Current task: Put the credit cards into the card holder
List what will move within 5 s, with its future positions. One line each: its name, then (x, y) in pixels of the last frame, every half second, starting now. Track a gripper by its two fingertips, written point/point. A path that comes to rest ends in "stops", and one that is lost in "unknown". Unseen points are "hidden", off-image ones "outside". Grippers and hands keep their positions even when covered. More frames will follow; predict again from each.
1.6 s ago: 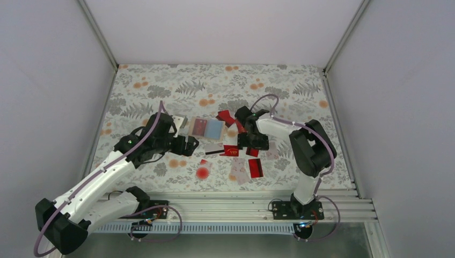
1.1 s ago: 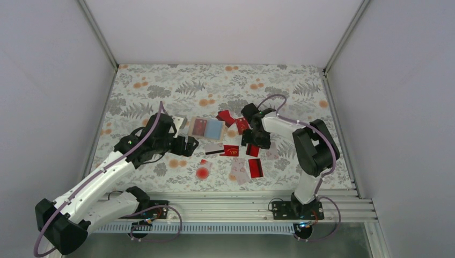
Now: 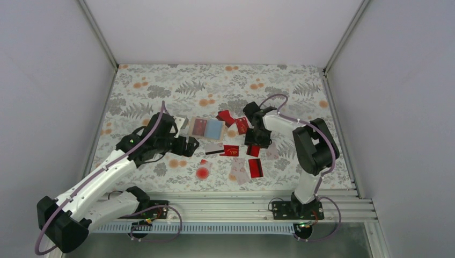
red card with black stripe: (225, 116) (225, 116) (225, 116) (225, 116) (225, 116) (225, 116) (225, 116) (225, 116) (225, 116) (222, 122) (216, 137)
second red card: (242, 125) (242, 125) (242, 125) (242, 125) (242, 125) (242, 125) (242, 126) (241, 126) (237, 124) (232, 125) (230, 134)
robot's left gripper: (178, 138)/(198, 144) (181, 139)/(201, 146) (180, 136)/(200, 143) (178, 136)/(198, 143) (178, 136)/(198, 143) (178, 137)/(198, 144) (178, 137)/(198, 144) (180, 138)/(200, 145) (193, 132)/(210, 136) (219, 118)/(228, 119) (217, 117)/(226, 117)
robot's right gripper: (248, 146)/(260, 148) (244, 145)/(256, 146) (233, 122)/(251, 120) (235, 125)/(251, 121) (237, 125)/(251, 122) (237, 127)/(249, 124) (237, 126)/(248, 124) (237, 129)/(248, 127) (234, 123)/(245, 123) (229, 111)/(239, 114) (228, 111)/(239, 113)

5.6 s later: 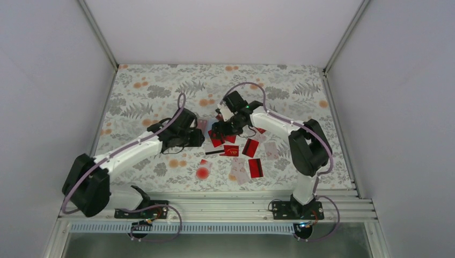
robot's left gripper: (196, 139)/(203, 139) (206, 137)/(209, 137) (209, 137)/(210, 137) (209, 141)/(209, 141) (210, 140)/(211, 140) (210, 140)/(210, 140) (213, 139)/(213, 139) (210, 138)/(212, 138) (204, 135)/(220, 134) (210, 137)/(228, 137) (210, 141)/(227, 141)
robot's right gripper: (211, 136)/(226, 133) (215, 131)/(224, 131) (215, 133)/(222, 132) (216, 134)/(223, 134) (218, 135)/(223, 135) (220, 134)/(222, 134) (219, 137)/(220, 137) (223, 132)/(226, 132) (236, 119)/(243, 119) (242, 132)/(249, 133) (244, 136)/(250, 137)

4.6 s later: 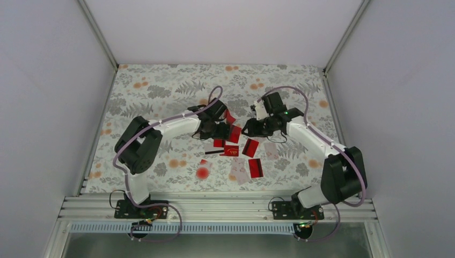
red card with black stripe: (220, 138) (220, 138) (220, 138) (221, 138) (220, 138) (221, 135) (226, 127) (232, 119) (236, 116) (236, 116) (235, 111)
robot's left gripper: (212, 136)/(229, 137) (211, 140)/(228, 141) (212, 140)/(230, 142) (214, 142)/(228, 143) (214, 142)/(226, 143) (210, 142)/(222, 143) (213, 135)/(225, 136) (224, 122)/(236, 124) (233, 120)/(244, 122) (232, 119)/(247, 123) (211, 104)/(230, 110)
robot's right gripper: (243, 132)/(249, 132) (244, 137)/(250, 137) (244, 138)/(250, 138) (244, 138)/(250, 138) (245, 139)/(250, 139) (244, 137)/(250, 137) (242, 131)/(249, 131) (240, 118)/(246, 120) (239, 115)/(242, 116) (241, 116)/(241, 116) (239, 111)/(239, 111)

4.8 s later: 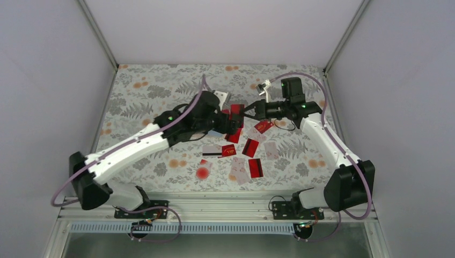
red card with black stripe: (237, 116) (230, 101) (223, 86) (217, 74) (214, 74) (210, 76) (203, 80) (201, 109) (201, 118) (204, 118) (205, 118)
robot's left gripper: (221, 113)/(242, 120) (197, 89)/(204, 93) (207, 77)/(207, 82) (207, 72)/(207, 78) (205, 71)/(206, 76) (211, 78)/(211, 78) (202, 80)/(202, 80) (200, 113)/(200, 113) (199, 120)/(199, 120) (203, 120)/(203, 120) (204, 119)/(204, 119)
robot's right gripper: (240, 113)/(241, 113) (232, 93)/(232, 93) (223, 74)/(223, 74) (221, 67)/(221, 67) (218, 65)/(217, 65) (213, 63)/(213, 63) (219, 81)/(225, 82) (221, 113)/(229, 115) (218, 120)/(225, 122) (217, 126)/(222, 127) (218, 128)/(222, 128)

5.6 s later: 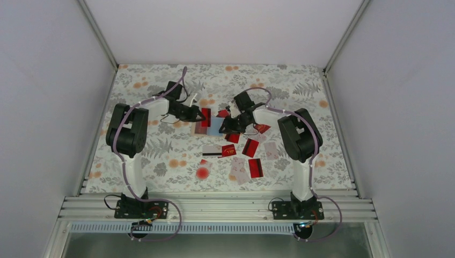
red card with black stripe: (206, 118) (206, 118) (204, 117) (204, 120) (205, 121) (206, 124) (205, 127) (205, 129) (206, 128) (208, 126) (211, 124)
robot's left gripper: (205, 119)/(205, 119) (205, 121)/(205, 121) (203, 119)/(203, 119) (203, 122)/(203, 122) (204, 123)/(205, 123) (205, 125)/(206, 125) (204, 129)/(204, 128) (204, 131)/(204, 131) (205, 131)/(205, 131) (206, 127)/(206, 127) (210, 126)/(211, 126)

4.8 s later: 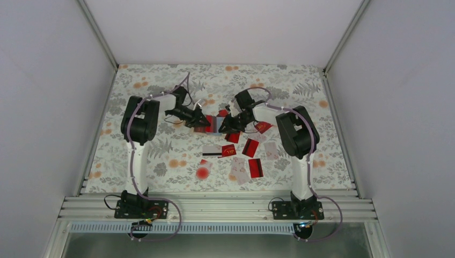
robot's left gripper: (210, 126)/(210, 126) (210, 126)/(210, 126) (210, 127)/(211, 127) (213, 128)/(213, 128) (213, 127)/(213, 127) (213, 126)/(213, 126) (214, 127)/(215, 127) (211, 126)/(218, 123) (202, 124)/(215, 121) (200, 121)/(203, 120) (198, 124)/(199, 124)
robot's right gripper: (219, 132)/(222, 132) (219, 132)/(222, 132) (219, 132)/(222, 132) (219, 132)/(222, 132) (219, 132)/(222, 132) (220, 132)/(222, 132) (220, 132)/(222, 132) (220, 131)/(223, 131) (220, 123)/(223, 124) (207, 115)/(212, 117) (205, 122)/(211, 125)

